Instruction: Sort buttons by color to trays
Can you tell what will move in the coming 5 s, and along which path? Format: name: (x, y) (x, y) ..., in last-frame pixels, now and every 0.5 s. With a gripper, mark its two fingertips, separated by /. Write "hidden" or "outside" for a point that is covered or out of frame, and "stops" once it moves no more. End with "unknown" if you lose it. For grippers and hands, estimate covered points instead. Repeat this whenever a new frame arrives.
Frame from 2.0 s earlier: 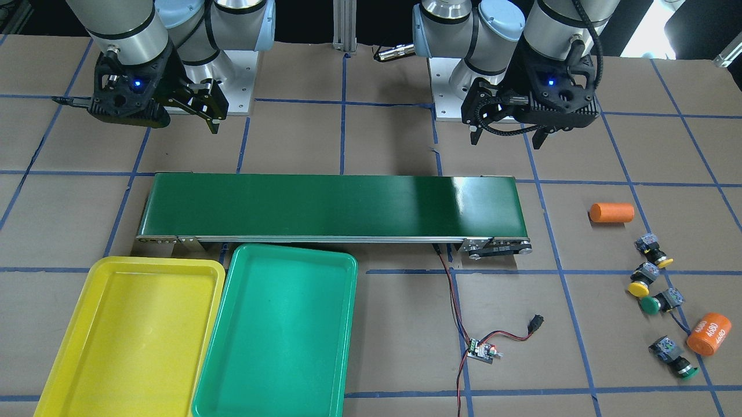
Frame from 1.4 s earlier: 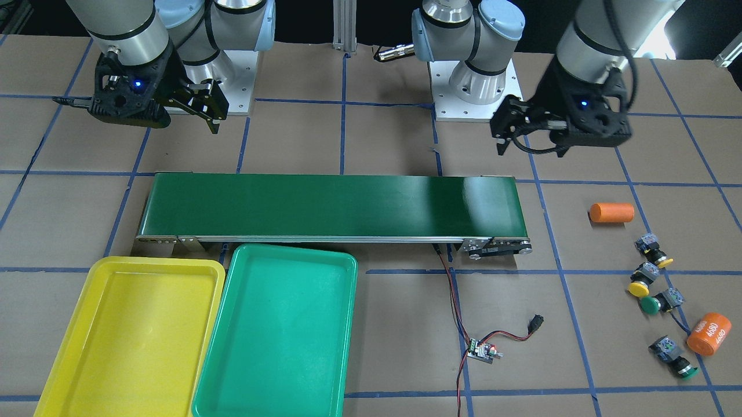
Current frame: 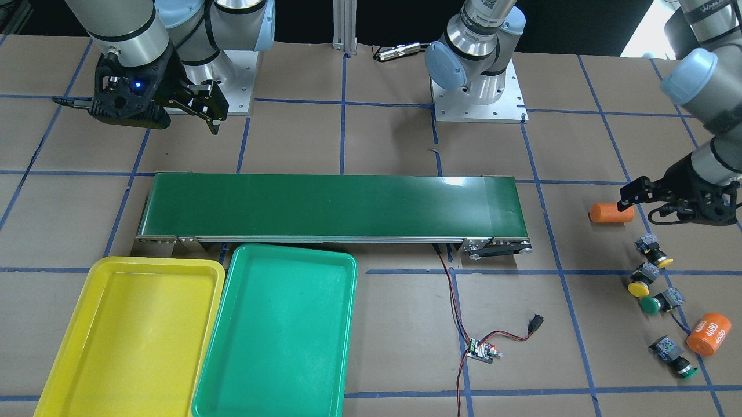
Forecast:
plain orange cylinder: (612, 213) (612, 213) (612, 213) (612, 213) (611, 210) (606, 207) (583, 205) (559, 203) (530, 204) (502, 204) (475, 205)
robot's left gripper: (656, 215)/(618, 210) (645, 218)/(608, 214) (638, 219)/(603, 215) (632, 221)/(597, 216) (625, 219)/(591, 215) (629, 213)/(597, 208) (619, 211)/(585, 204) (554, 210)/(517, 204) (510, 205)/(475, 201) (513, 204)/(475, 202) (577, 212)/(538, 209)

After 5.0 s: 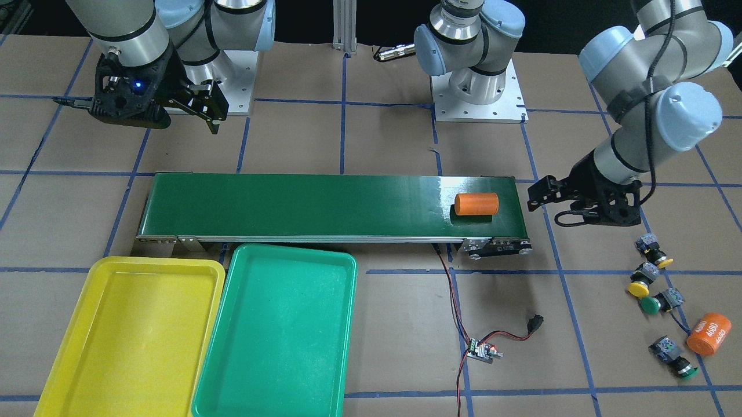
plain orange cylinder: (475, 205) (467, 205) (459, 204) (452, 204) (445, 204) (437, 204) (428, 204) (419, 204) (410, 204) (402, 204) (393, 204)
yellow push button: (654, 251) (654, 251) (654, 251) (655, 252) (656, 252) (631, 240) (578, 214) (536, 201) (507, 203) (477, 205) (468, 205)
robot's left gripper: (569, 211)/(531, 208) (656, 228)/(617, 228) (683, 241)/(647, 245) (675, 248)/(644, 252) (664, 250)/(646, 252) (661, 242)/(645, 244) (595, 212)/(578, 211) (520, 198)/(504, 197) (489, 203)/(472, 201) (520, 203)/(481, 202) (616, 220)/(575, 217)

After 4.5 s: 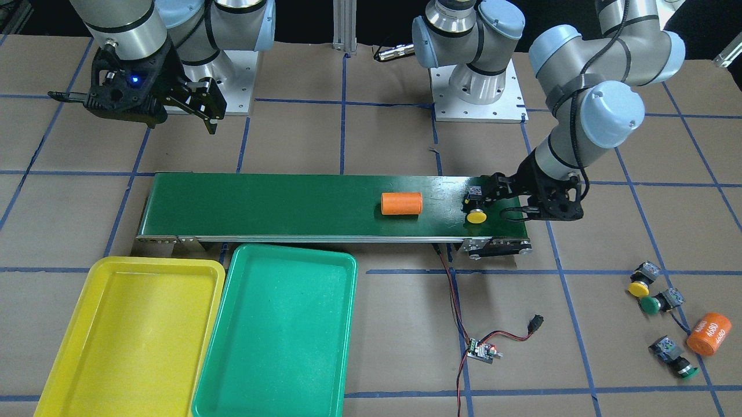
plain orange cylinder: (401, 204) (393, 204) (385, 204) (377, 204) (371, 204) (363, 204) (353, 204) (345, 203) (337, 202) (329, 202) (321, 202)
yellow push button: (475, 205) (467, 205) (459, 205) (451, 205) (445, 205) (438, 205) (428, 205) (421, 205) (413, 205) (404, 205) (397, 205)
yellow push button: (642, 280) (642, 280) (642, 280) (642, 280) (642, 280) (642, 280) (634, 274) (600, 258) (528, 235) (483, 221) (466, 217)
robot's left gripper: (526, 204)/(487, 203) (622, 221)/(582, 218) (673, 254)/(631, 241) (673, 272)/(633, 253) (661, 279)/(624, 258) (659, 281)/(625, 262) (650, 274)/(633, 266) (606, 252)/(588, 246) (544, 221)/(526, 219) (474, 206)/(456, 206) (469, 200)/(448, 200)

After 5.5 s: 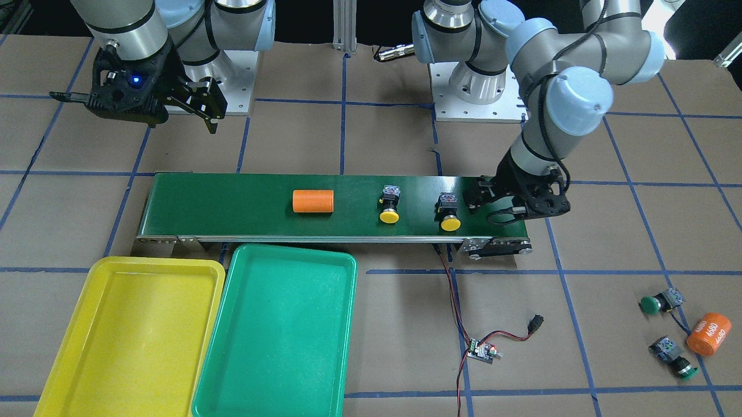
plain orange cylinder: (313, 202) (304, 202) (296, 201) (289, 201) (281, 201) (272, 200) (262, 200) (253, 200) (245, 200) (235, 200) (225, 200)
yellow push button: (390, 205) (380, 205) (373, 205) (366, 205) (359, 205) (350, 205) (340, 204) (332, 204) (324, 204) (314, 204) (304, 204)
yellow push button: (449, 212) (439, 212) (432, 212) (425, 212) (418, 212) (409, 212) (399, 212) (391, 212) (383, 212) (374, 212) (364, 212)
green push button: (661, 301) (661, 301) (661, 301) (661, 301) (661, 301) (654, 293) (644, 282) (609, 262) (551, 235) (500, 217) (453, 202)
robot's left gripper: (520, 208)/(480, 213) (606, 238)/(564, 237) (680, 273)/(635, 258) (692, 295)/(652, 267) (688, 310)/(651, 280) (677, 314)/(646, 288) (662, 299)/(644, 288) (611, 258)/(593, 250) (529, 218)/(512, 216) (476, 200)/(459, 201) (471, 193)/(444, 196)

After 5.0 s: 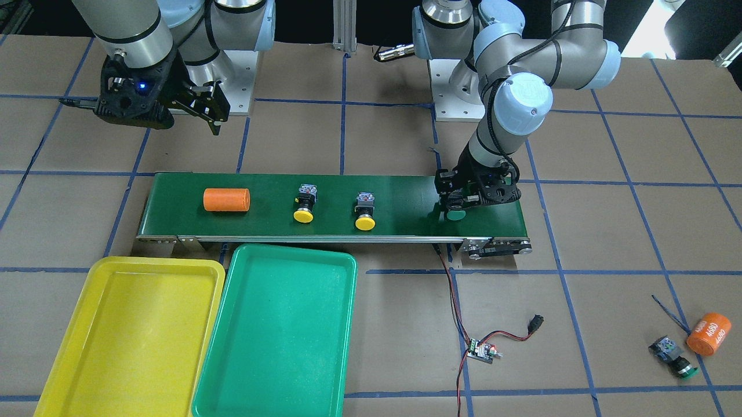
plain orange cylinder: (226, 200) (216, 200) (207, 200) (197, 199) (187, 199) (178, 199) (168, 199) (157, 198) (143, 202) (122, 214) (101, 226)
yellow push button: (305, 204) (295, 204) (286, 204) (276, 204) (267, 204) (258, 204) (248, 205) (238, 208) (219, 225) (185, 270) (152, 315)
yellow push button: (365, 212) (356, 212) (346, 212) (336, 212) (327, 212) (319, 211) (309, 211) (300, 211) (290, 211) (282, 211) (273, 211)
green push button: (453, 202) (444, 202) (435, 202) (427, 202) (418, 202) (410, 202) (401, 202) (391, 202) (382, 202) (374, 202) (366, 202)
green push button: (674, 357) (674, 357) (674, 357) (674, 357) (674, 357) (674, 357) (631, 324) (562, 270) (509, 231) (485, 220) (461, 208)
robot's left gripper: (468, 193)/(446, 196) (519, 204)/(478, 209) (629, 258)/(587, 263) (692, 336)/(650, 342) (697, 352)/(656, 357) (684, 357)/(654, 361) (666, 337)/(647, 339) (589, 264)/(569, 265) (499, 225)/(479, 226) (471, 206)/(452, 204) (478, 206)/(448, 200)
robot's right gripper: (216, 131)/(162, 125) (216, 131)/(163, 125) (216, 131)/(163, 125) (222, 144)/(171, 139) (247, 180)/(198, 177) (263, 205)/(219, 203) (265, 202)/(224, 201) (253, 201)/(234, 200) (226, 221)/(204, 218) (176, 290)/(154, 286) (150, 316)/(127, 310)

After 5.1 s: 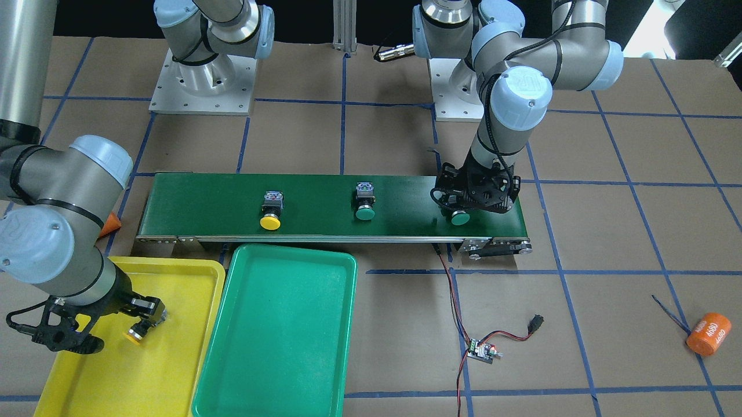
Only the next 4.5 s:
yellow push button: (271, 211) (263, 211) (254, 211) (246, 211) (239, 211) (223, 223) (195, 248) (178, 278) (173, 310) (168, 336)
green push button: (364, 202) (356, 202) (348, 202) (340, 201) (333, 201) (326, 200) (319, 200) (312, 200) (305, 200) (299, 200)
green push button: (456, 206) (447, 206) (439, 206) (432, 206) (425, 206) (418, 206) (411, 206) (403, 206) (396, 206) (391, 206)
orange cylinder with white print: (708, 334) (708, 334) (708, 334) (708, 334) (708, 334) (699, 324) (678, 303) (631, 273) (555, 235) (495, 205)
robot's left gripper: (484, 208)/(449, 200) (564, 235)/(517, 229) (672, 274)/(623, 265) (726, 314)/(677, 299) (735, 340)/(688, 323) (723, 341)/(684, 324) (704, 320)/(681, 305) (616, 262)/(599, 245) (540, 232)/(528, 213) (489, 210)/(482, 192)
robot's right gripper: (151, 315)/(122, 308) (179, 260)/(128, 251) (243, 198)/(193, 196) (253, 195)/(208, 193) (255, 201)/(214, 199) (237, 205)/(218, 203) (210, 229)/(189, 227) (181, 305)/(160, 301) (181, 319)/(146, 314) (178, 252)/(126, 245)

